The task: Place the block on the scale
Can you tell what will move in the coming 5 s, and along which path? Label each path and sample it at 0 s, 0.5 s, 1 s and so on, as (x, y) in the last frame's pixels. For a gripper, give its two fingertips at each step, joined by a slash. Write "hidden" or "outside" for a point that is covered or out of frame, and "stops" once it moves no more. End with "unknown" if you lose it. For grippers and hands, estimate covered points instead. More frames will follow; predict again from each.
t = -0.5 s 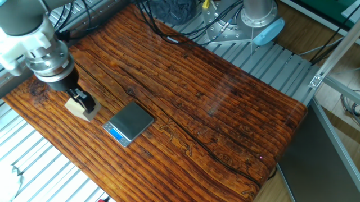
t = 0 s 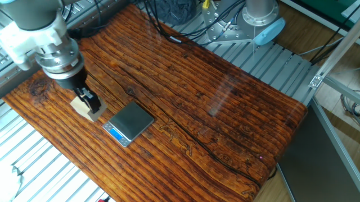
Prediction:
wooden block: (89, 107) (95, 111) (101, 114) (106, 118) (111, 116) (116, 113) (120, 115) (121, 117) (122, 119) stops
gripper: (89, 105)/(89, 104) (98, 110)/(98, 109) (102, 112)/(102, 112) (107, 115)/(106, 115) (112, 115)/(112, 115) (117, 111)/(117, 111) (121, 111)/(121, 111) (123, 115)/(121, 113) (124, 120)/(121, 116) (126, 123)/(120, 115) (127, 123)/(120, 113)

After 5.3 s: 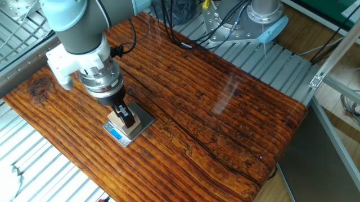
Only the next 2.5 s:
gripper: (128, 124)/(120, 111) (129, 125)/(117, 108) (130, 126)/(117, 108) (128, 127)/(116, 110) (120, 119)/(110, 107) (102, 104)/(102, 104)

